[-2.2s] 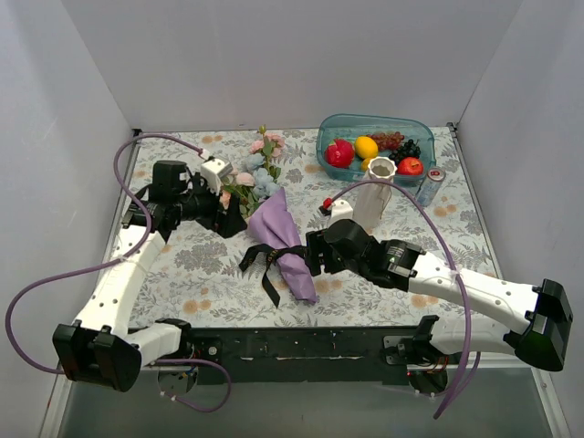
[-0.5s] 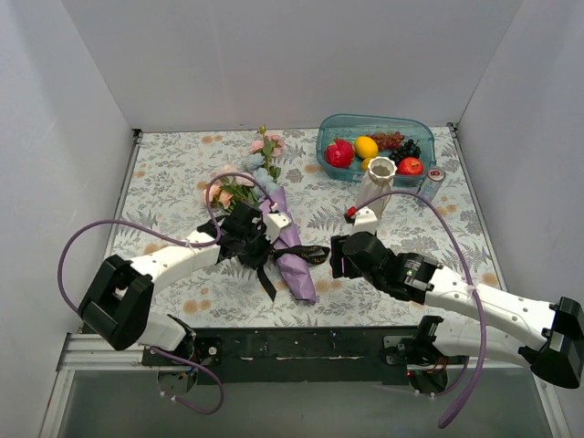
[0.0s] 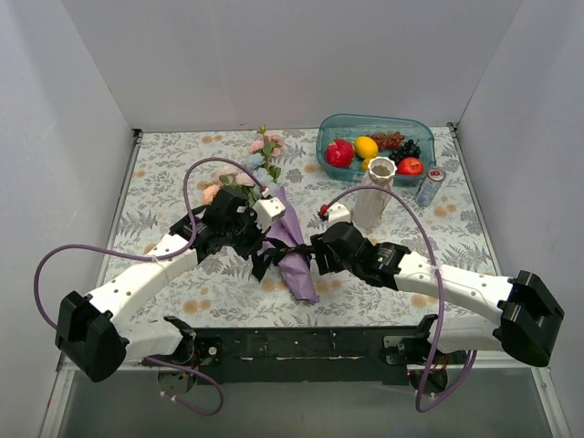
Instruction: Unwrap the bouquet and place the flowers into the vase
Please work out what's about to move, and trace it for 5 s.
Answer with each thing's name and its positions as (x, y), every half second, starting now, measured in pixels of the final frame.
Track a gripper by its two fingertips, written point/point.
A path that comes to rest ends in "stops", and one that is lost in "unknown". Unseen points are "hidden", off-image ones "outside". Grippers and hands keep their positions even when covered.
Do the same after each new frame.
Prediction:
black ribbon: (279, 255) (257, 242) (233, 249) (224, 249) (220, 250) (219, 250) (230, 246) (247, 254) (253, 258) (257, 259) (259, 259)
purple and pink wrapping paper: (282, 241) (282, 241) (282, 241) (282, 241) (282, 241) (283, 241) (284, 241) (281, 235) (286, 231) stops
robot's left gripper: (260, 246)/(261, 247) (202, 218)/(203, 218) (157, 214)/(158, 214) (136, 222)/(137, 222) (139, 222)/(140, 222) (143, 226)/(145, 227) (142, 226)/(143, 226) (125, 229)/(126, 229) (113, 232)/(146, 233) (125, 202)/(157, 203) (133, 205)/(163, 204)
robot's right gripper: (317, 259)/(337, 251) (307, 252)/(326, 244) (302, 254)/(318, 244) (292, 263)/(306, 251) (291, 264)/(304, 248) (292, 253)/(292, 253) (323, 231)/(323, 231) (386, 243)/(402, 241) (370, 244)/(402, 238) (295, 254)/(317, 231) (295, 286)/(305, 259)

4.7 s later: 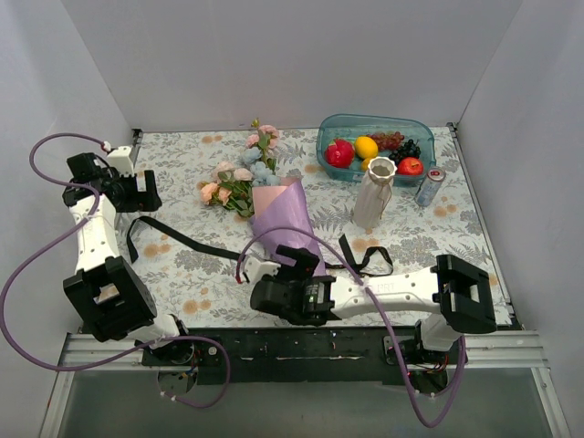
purple and pink wrapping paper: (287, 228) (287, 228) (292, 225) (279, 217) (278, 221) (284, 231) (290, 241) (292, 245) (292, 245) (294, 239) (291, 240)
blue flower stem: (269, 197) (269, 197) (269, 197) (263, 194) hidden hidden hidden hidden (257, 194) stops
pale pink rose stem: (254, 207) (254, 207) (254, 207) (246, 204) stops
peach rose stem: (243, 214) (243, 214) (243, 214) (236, 212) (232, 212) stops
robot's left gripper: (130, 203)/(161, 202) (134, 205)/(164, 204) (137, 209)/(167, 208) (139, 211)/(168, 209) (140, 212)/(169, 210) (140, 211)/(169, 209) (191, 204)/(211, 215) (215, 212)/(233, 222) (232, 235)/(244, 242) (237, 226)/(238, 227) (224, 228)/(226, 233)
robot's right gripper: (290, 275)/(303, 249) (303, 289)/(310, 263) (295, 260)/(301, 242) (283, 227)/(282, 215) (288, 212)/(294, 194) (278, 152)/(312, 135) (245, 132)/(282, 117) (257, 138)/(295, 119) (267, 182)/(299, 162) (277, 176)/(311, 158) (289, 162)/(320, 146)

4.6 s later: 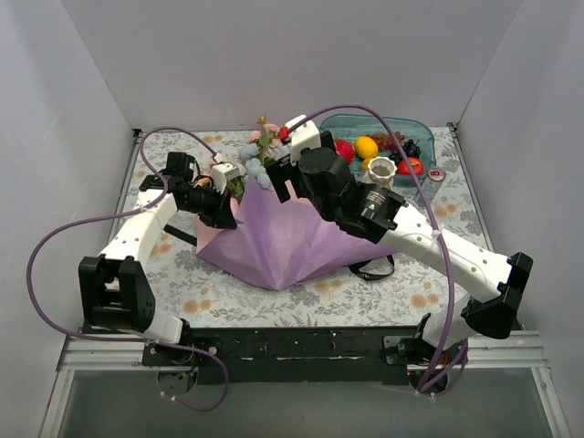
purple and pink wrapping paper: (294, 238) (291, 240) (288, 242) (285, 244) (285, 244) (285, 244) (285, 242) (283, 242) (284, 251) (285, 256) (280, 264)
robot's left gripper: (236, 225)/(237, 226) (223, 231)/(225, 236) (227, 222)/(244, 239) (234, 191)/(249, 203) (234, 200)/(248, 209) (244, 211)/(246, 212) (244, 207)/(244, 207) (239, 210)/(239, 212) (237, 249)/(237, 251) (230, 259)/(228, 289) (215, 208)/(229, 254)
robot's right gripper: (279, 174)/(312, 156) (286, 161)/(317, 145) (284, 180)/(311, 163) (290, 186)/(318, 170) (290, 187)/(317, 171) (290, 189)/(318, 172) (294, 185)/(322, 168) (299, 165)/(330, 148) (284, 226)/(308, 203) (285, 255)/(303, 232) (280, 294)/(293, 271)

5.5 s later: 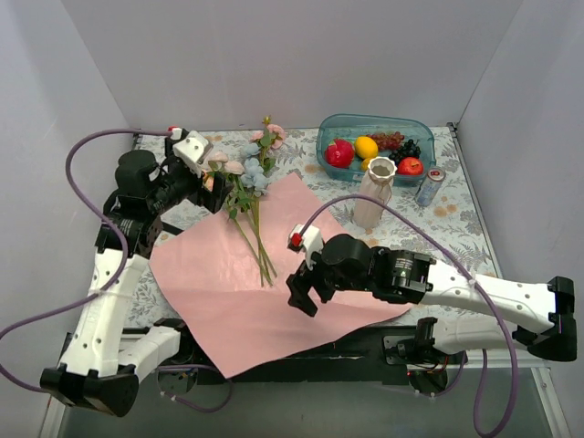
purple and pink wrapping paper: (272, 277) (272, 288) (270, 287) (269, 286) (269, 284) (269, 284) (269, 284) (269, 284) (270, 284) (275, 284) (290, 287)
blue flower stem: (257, 194) (257, 194) (257, 194) (257, 194) (257, 194) (257, 194) (257, 194) (257, 194) (256, 194) (253, 193) (246, 181)
pink rose stem with bud: (262, 184) (262, 184) (262, 184) (262, 184) (262, 184) (262, 184) (262, 184) (262, 184) (262, 184) (259, 184) (249, 184)
robot's left gripper: (203, 160)/(234, 183) (200, 192)/(230, 212) (179, 206)/(209, 208) (177, 206)/(206, 207) (181, 208)/(208, 208) (180, 210)/(207, 209) stops
robot's right gripper: (288, 301)/(305, 274) (264, 218)/(281, 205) (245, 218)/(258, 206) (248, 220)/(257, 212) (246, 218)/(254, 212) (245, 220)/(253, 212) (249, 222)/(258, 214) (250, 214)/(259, 206) (250, 219)/(258, 212) (256, 215)/(256, 215) (253, 192)/(253, 192)

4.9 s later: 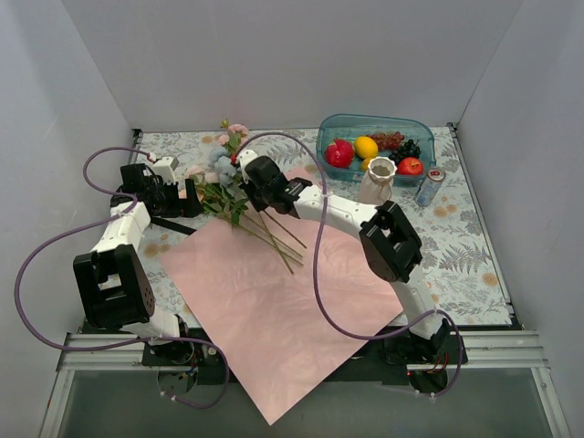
blue flower stem: (246, 188) (243, 138) (346, 57) (388, 55) (399, 60) (395, 79) (395, 97) (395, 115) (390, 119) (386, 122) (383, 125)
robot's left gripper: (176, 208)/(203, 208) (177, 204)/(203, 204) (177, 203)/(203, 202) (177, 202)/(203, 202) (176, 204)/(202, 204) (176, 204)/(202, 204) (174, 198)/(201, 198) (173, 193)/(199, 193) (170, 183)/(196, 182) (165, 176)/(191, 172) (161, 180)/(185, 175)
robot's right gripper: (254, 199)/(254, 199) (253, 158)/(253, 158) (336, 87)/(336, 87) (384, 80)/(384, 80) (394, 90)/(394, 90) (389, 107)/(389, 107) (388, 129)/(388, 129) (375, 138)/(407, 134) (350, 139)/(385, 128) (248, 123)/(275, 99) (253, 206)/(262, 194)

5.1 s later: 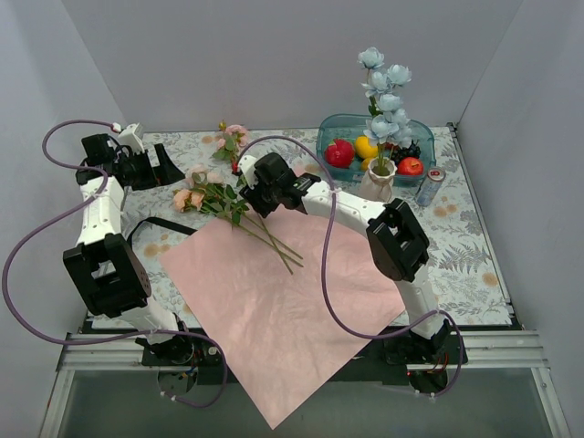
pale pink rose stem: (237, 206) (237, 206) (237, 206) (236, 207) (234, 208) (222, 181) (279, 93) (359, 64) (398, 66) (402, 70) (394, 82)
robot's right gripper: (254, 210)/(263, 199) (246, 215)/(253, 204) (243, 220)/(251, 209) (244, 220)/(251, 211) (248, 224)/(251, 219) (238, 195)/(238, 195) (263, 105)/(264, 105) (376, 96)/(376, 96) (402, 89)/(402, 89) (388, 95)/(388, 95) (391, 102)/(392, 102)

